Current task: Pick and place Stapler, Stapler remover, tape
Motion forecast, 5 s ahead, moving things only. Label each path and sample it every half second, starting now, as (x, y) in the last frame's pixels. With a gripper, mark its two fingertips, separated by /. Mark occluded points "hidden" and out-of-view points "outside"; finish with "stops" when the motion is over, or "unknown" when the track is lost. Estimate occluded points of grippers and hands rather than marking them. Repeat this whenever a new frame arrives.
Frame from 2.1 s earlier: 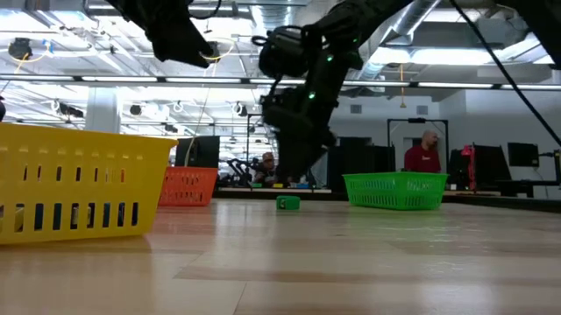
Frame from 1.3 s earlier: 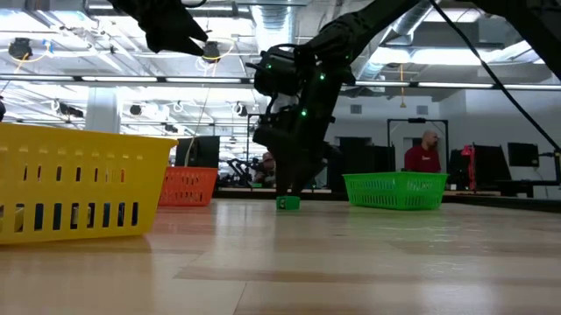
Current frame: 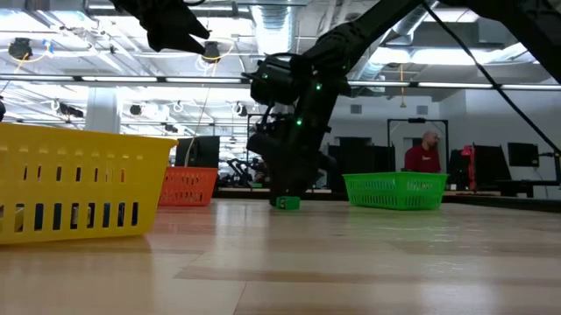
green tape dispenser: (281, 201) (278, 189) (277, 169) (294, 120) (338, 76) (366, 62) (362, 62) (351, 60) (345, 49) (341, 38) (338, 21)
robot's left gripper: (204, 51)/(208, 37) (205, 51)/(208, 37) (206, 49)/(209, 35) (206, 49)/(209, 35) (206, 49)/(210, 35) (207, 47)/(211, 34) (207, 47)/(212, 33) (207, 47)/(212, 33) (208, 45)/(213, 31) stops
robot's right gripper: (273, 206)/(287, 206) (284, 204)/(288, 204) (275, 168)/(278, 169) (288, 114)/(290, 115) (336, 77)/(338, 79) (370, 62)/(371, 65) (354, 59)/(355, 62) (348, 62)/(349, 66) (345, 56)/(346, 60) (335, 33)/(336, 38) (332, 18)/(332, 23)

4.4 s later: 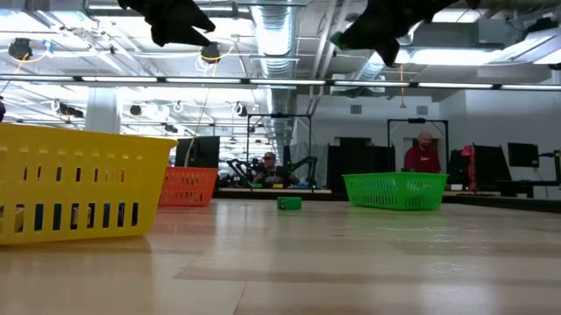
green tape dispenser: (342, 41) (339, 25) (337, 10) (337, 10) (316, 4) (286, 13) (274, 17) (274, 17) (266, 44) (234, 42) (224, 5)
robot's left gripper: (209, 43)/(213, 30) (210, 42)/(214, 28) (210, 41)/(215, 27) (211, 40)/(215, 26) (211, 39)/(216, 25) (211, 39)/(216, 24) (211, 39)/(216, 24) (212, 38)/(217, 23) (212, 37)/(217, 23) (212, 36)/(217, 21) outside
robot's right gripper: (339, 42)/(339, 46) (332, 20)/(332, 26) (332, 9)/(332, 15) (332, 9)/(332, 15) (312, 2)/(312, 9) (276, 20)/(276, 26) (270, 15)/(270, 22) (270, 15)/(271, 22) (263, 42)/(264, 48) (223, 61)/(224, 67) outside

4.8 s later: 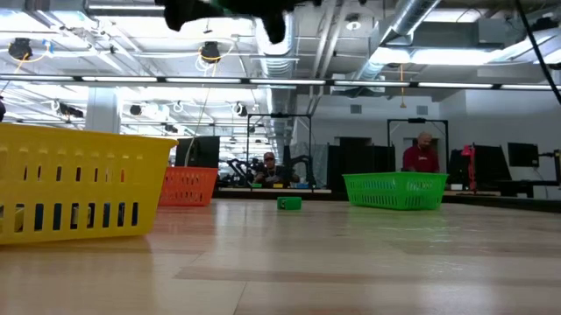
green tape dispenser: (224, 5) hidden (252, 1) (253, 3) (252, 0) (251, 0) (251, 0) (251, 0) (250, 0) (249, 0) (213, 1)
robot's left gripper: (222, 14)/outside outside outside (246, 9)/outside (250, 10)/outside (249, 4)/outside outside outside outside outside outside
robot's right gripper: (213, 0)/(214, 7) outside (250, 4)/(252, 7) (252, 6)/(253, 9) outside/(250, 3) outside/(250, 3) outside/(250, 3) outside/(250, 3) outside/(250, 3) outside outside

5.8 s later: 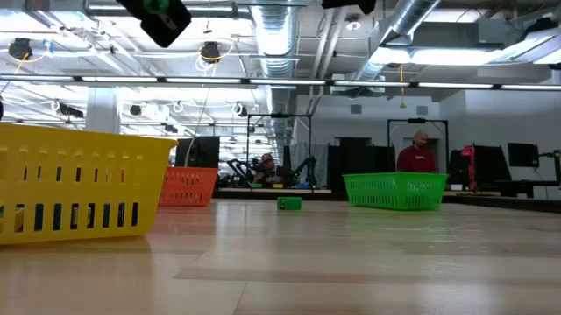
green tape dispenser: (156, 3) (76, 27) (49, 111) (48, 117) (37, 168) (35, 178) stops
robot's left gripper: outside (79, 25)/(64, 13) (59, 105)/(43, 97) (69, 106)/(35, 87) (88, 113)/(26, 79) (128, 74)/(80, 33) (190, 51)/(178, 28) (199, 49)/(194, 30) (199, 51)/(197, 37) (198, 55)/(200, 44) (199, 54)/(201, 42)
robot's right gripper: outside/(321, 5) (320, 6)/(321, 12) (320, 7)/(321, 13) (320, 7)/(321, 13) (320, 7)/(321, 13) (321, 8)/(322, 13) (327, 27)/(329, 35) (319, 65)/(314, 77) (315, 140)/(299, 143) (303, 189)/(286, 186) (297, 195)/(286, 192)

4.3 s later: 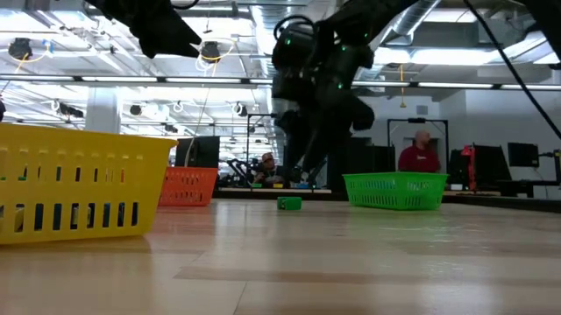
green tape dispenser: (289, 203) (291, 203) (291, 203) (291, 203) (291, 203) (292, 201) (290, 177) (282, 101) (273, 26) (272, 5) (265, 17)
robot's left gripper: (198, 55)/(200, 43) (199, 54)/(200, 43) (199, 53)/(201, 42) (199, 53)/(201, 42) (200, 53)/(202, 41) (200, 52)/(202, 40) (203, 47)/(205, 35) (203, 39)/(205, 25) (213, 22)/(215, 5) (235, 25)/(237, 8) (249, 14)/(249, 3)
robot's right gripper: (304, 169)/(287, 169) (298, 195)/(285, 193) (299, 195)/(287, 193) (300, 203)/(286, 200) (302, 211)/(289, 208) (300, 208)/(297, 207) (293, 182)/(290, 182) (284, 115)/(282, 117) (275, 25)/(275, 28) (274, 13)/(275, 16) (270, 22)/(270, 25)

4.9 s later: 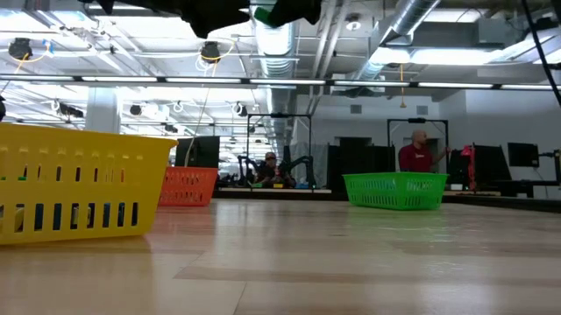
green tape dispenser: (266, 17) (261, 16) (256, 15) (251, 15) stops
robot's right gripper: (270, 24)/(271, 27) (268, 21)/(269, 24) (264, 19)/(265, 22) (252, 18)/(253, 20) (256, 25)/(257, 28) (255, 21)/(255, 23) (254, 21)/(255, 23) (254, 21)/(255, 23) (254, 18)/(255, 21) outside/(265, 1) (287, 14)/(287, 21)

